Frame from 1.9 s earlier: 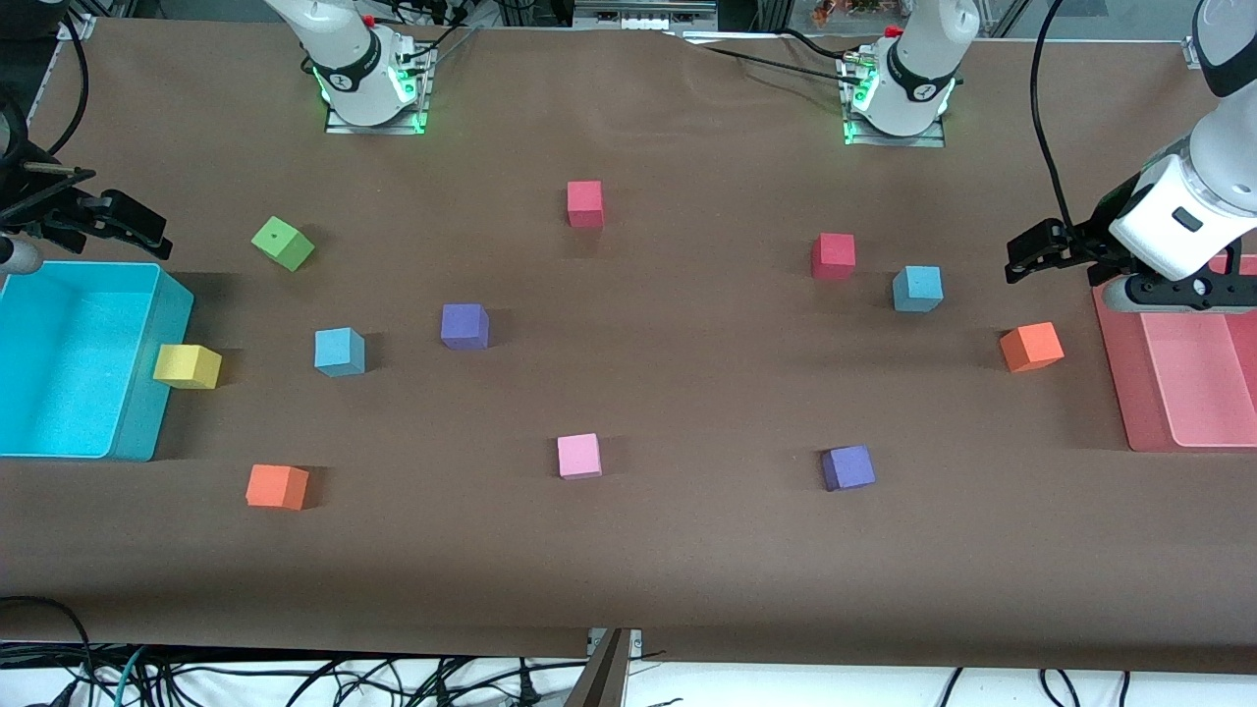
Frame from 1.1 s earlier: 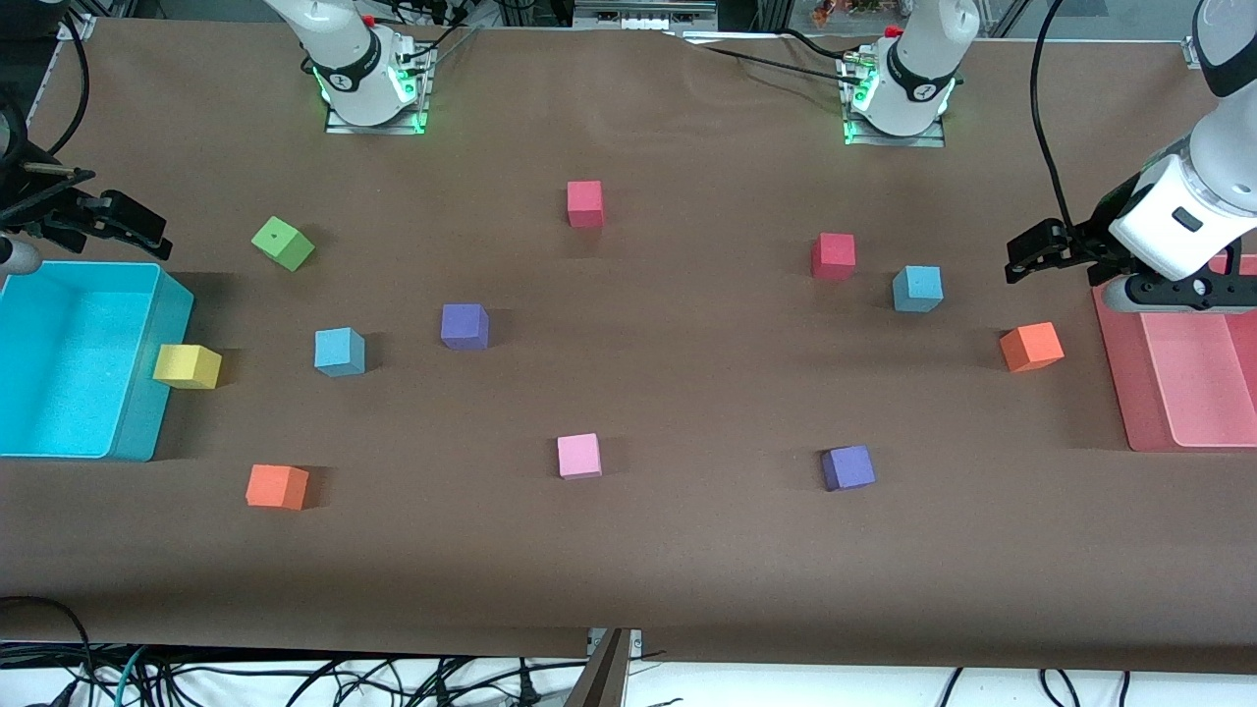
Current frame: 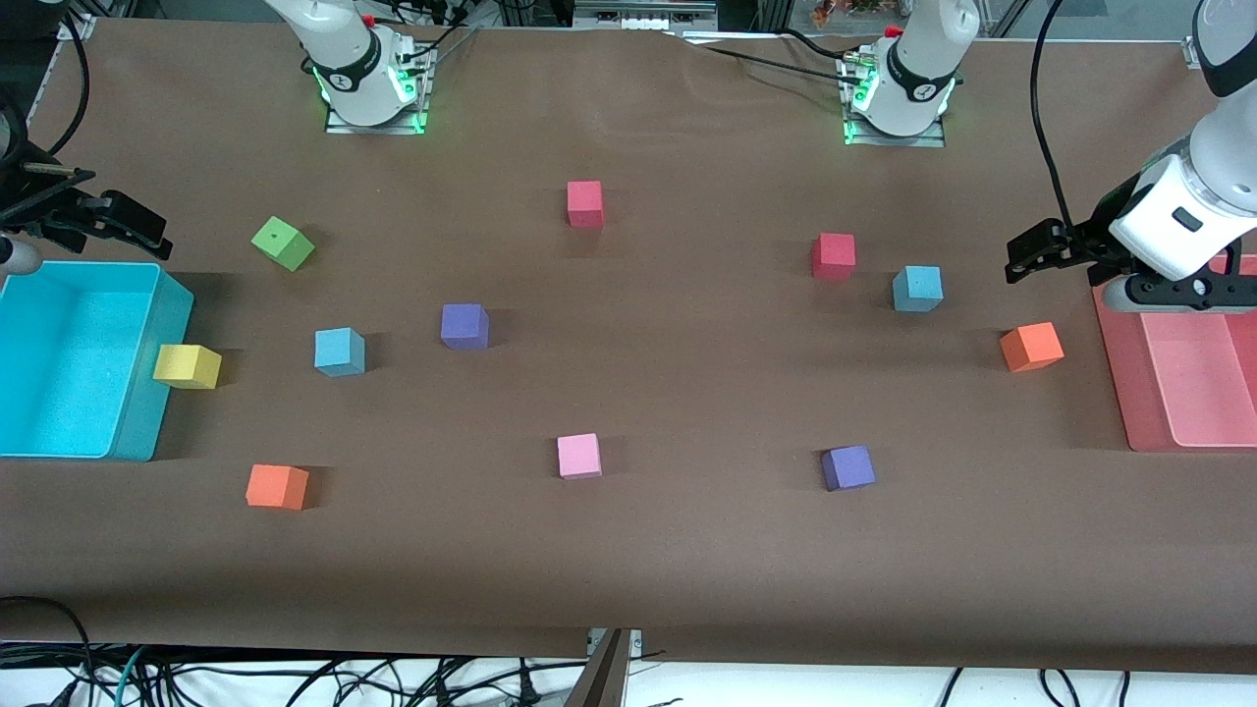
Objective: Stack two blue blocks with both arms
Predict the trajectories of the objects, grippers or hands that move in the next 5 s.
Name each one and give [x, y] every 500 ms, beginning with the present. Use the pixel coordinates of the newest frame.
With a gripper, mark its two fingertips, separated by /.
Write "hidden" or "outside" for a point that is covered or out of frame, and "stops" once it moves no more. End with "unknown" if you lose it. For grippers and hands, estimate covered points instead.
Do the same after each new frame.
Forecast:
robot's right gripper: [86, 246]/[165, 253] [87, 246]/[165, 253] [87, 246]/[165, 253] [87, 246]/[165, 253] [89, 248]/[167, 255] [152, 281]/[220, 286] [235, 336]/[294, 338] [279, 359]/[334, 361] [298, 353]/[349, 355] [299, 348]/[351, 348] [310, 347]/[360, 346]

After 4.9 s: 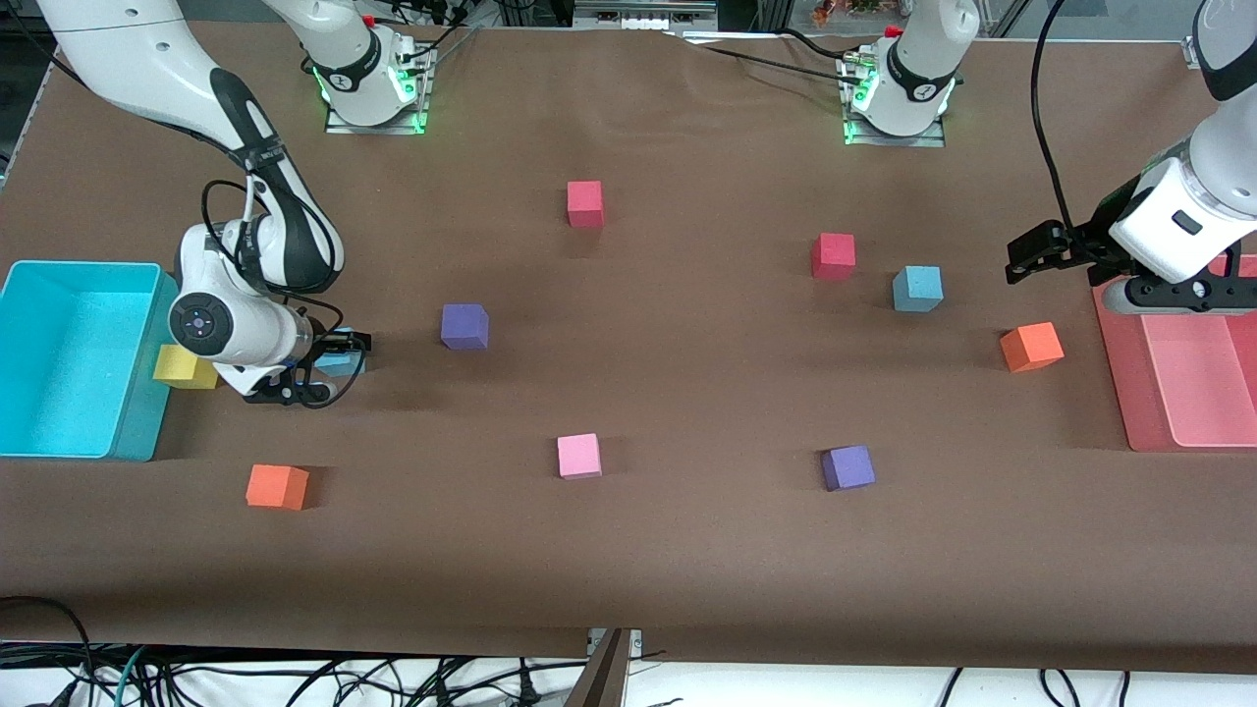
light blue block: [340, 352] [340, 352] [348, 353] [466, 337] hidden hidden hidden hidden hidden [626, 322] [626, 322]
robot's right gripper: [308, 347]/[359, 346] [324, 348]/[354, 348] [327, 348]/[358, 346] [440, 328]/[471, 325] [571, 322]/[599, 322] [610, 312]/[637, 311] [613, 317]/[639, 317] [603, 319]/[653, 318] [596, 322]/[646, 319] [578, 323]/[633, 317] [580, 336]/[633, 319]

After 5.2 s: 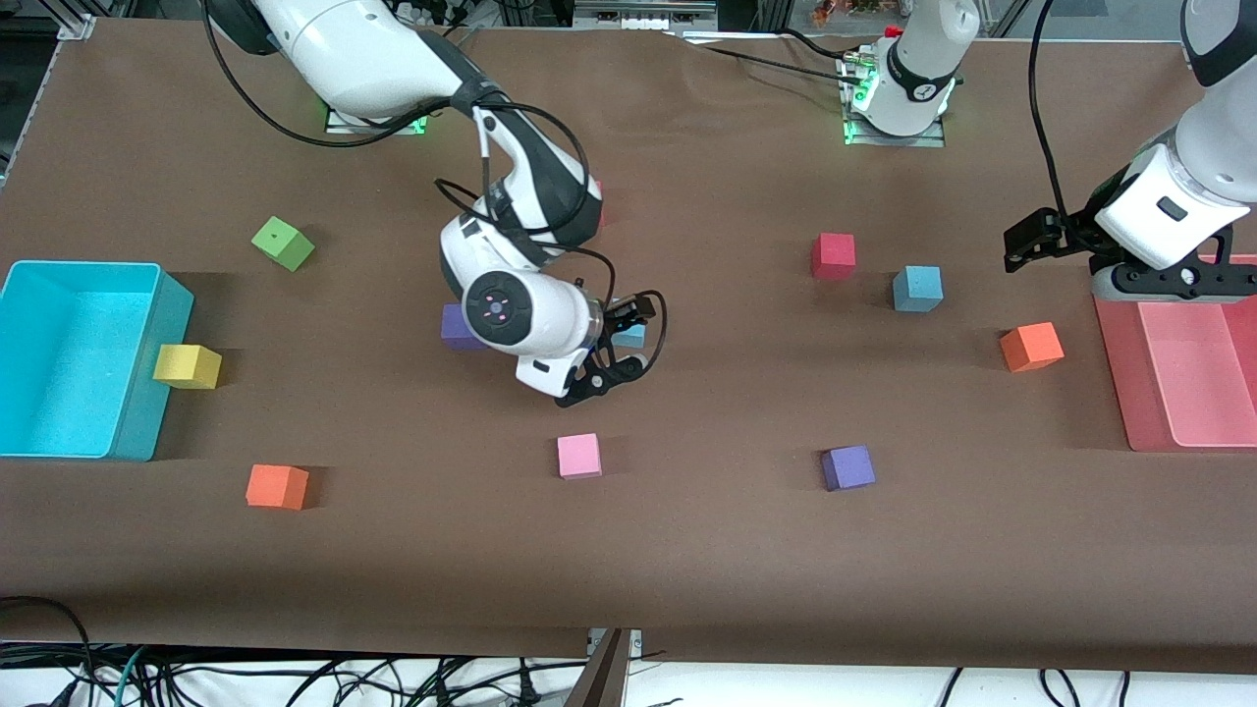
light blue block: [917, 289] [917, 289] [917, 289] [917, 289] [917, 289] [917, 289] [917, 289] [918, 290] [916, 299] [855, 306] [721, 303]
robot's left gripper: [1009, 264]/[1088, 266] [963, 280]/[1034, 284] [962, 280]/[1032, 284] [947, 306]/[1012, 308] [914, 313]/[971, 314] [900, 304]/[952, 304] [900, 293]/[950, 293] [894, 290]/[942, 290] [908, 300]/[938, 301] [835, 299]/[871, 302] [700, 297]/[735, 296]
robot's right gripper: [588, 344]/[639, 321] [602, 355]/[645, 317] [599, 364]/[632, 322] [572, 350]/[597, 302] [582, 338]/[598, 288] [584, 330]/[594, 280] [584, 332]/[593, 282] [583, 337]/[589, 287] stops

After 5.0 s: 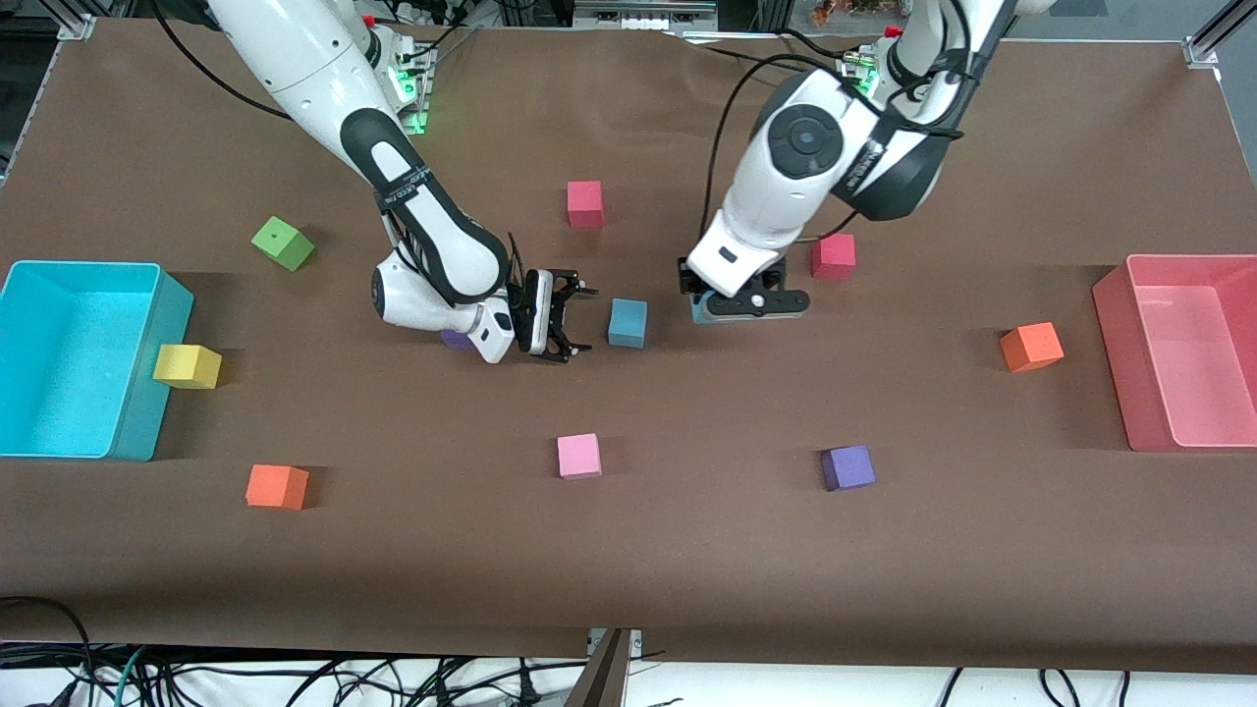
light blue block: [715, 302] [658, 288] [635, 299] hidden hidden hidden hidden hidden hidden [626, 316] [626, 316]
robot's left gripper: [696, 297]/[731, 295] [655, 291]/[689, 287] [621, 291]/[653, 285] [612, 319]/[643, 313] [607, 321]/[639, 316] [609, 320]/[640, 316] [608, 320]/[643, 315] [604, 320]/[656, 311] [602, 316]/[655, 307] [606, 304]/[662, 295] [687, 274]/[750, 260]

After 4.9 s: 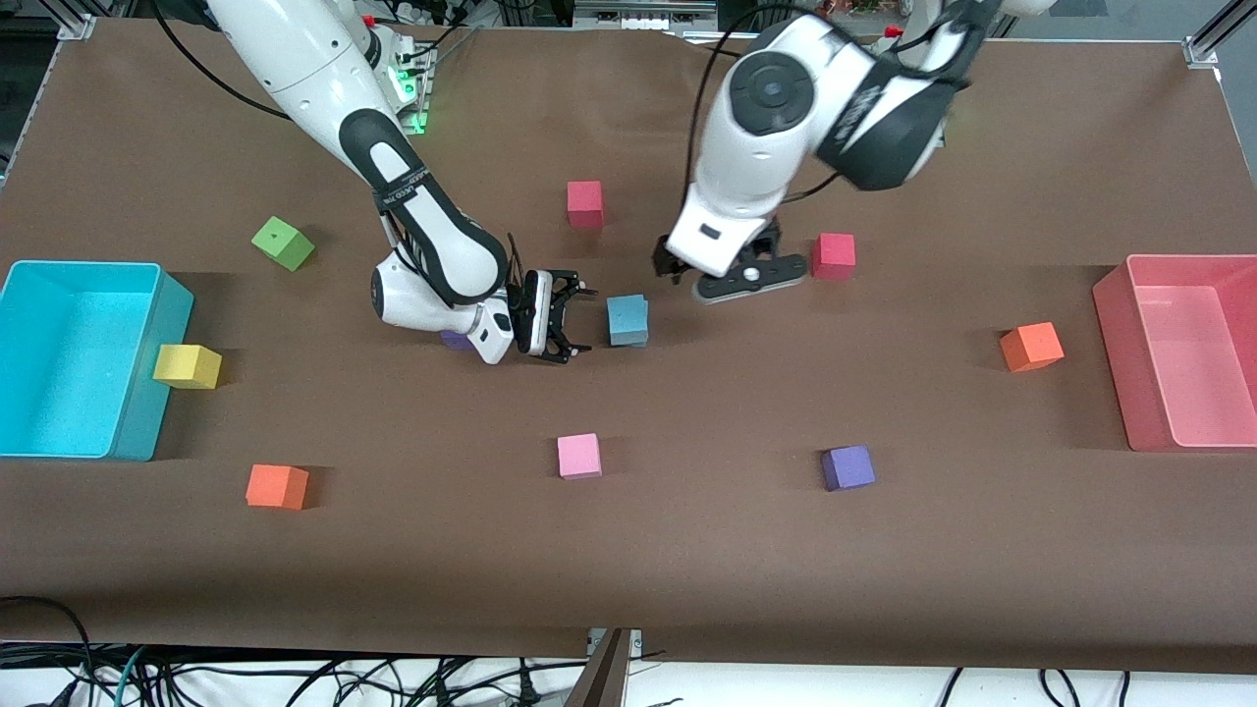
robot's left gripper: [674, 277]/[736, 263] [836, 224]/[910, 218] [996, 212]/[1072, 215] [1010, 203]/[1087, 206] [1009, 202]/[1086, 206] [1041, 208]/[1119, 214] [1024, 239]/[1103, 247] [1029, 259]/[1109, 268] [1029, 257]/[1108, 262] [1034, 253]/[1113, 256] [1019, 255]/[1097, 258]
robot's right gripper: [588, 346]/[594, 296] [587, 347]/[594, 297] [587, 348]/[594, 298] [555, 329]/[558, 277] [464, 305]/[462, 249] [398, 320]/[400, 260] [277, 334]/[294, 271] [211, 286]/[268, 247] [174, 285]/[240, 255] [81, 264]/[157, 249] [77, 227]/[158, 229]

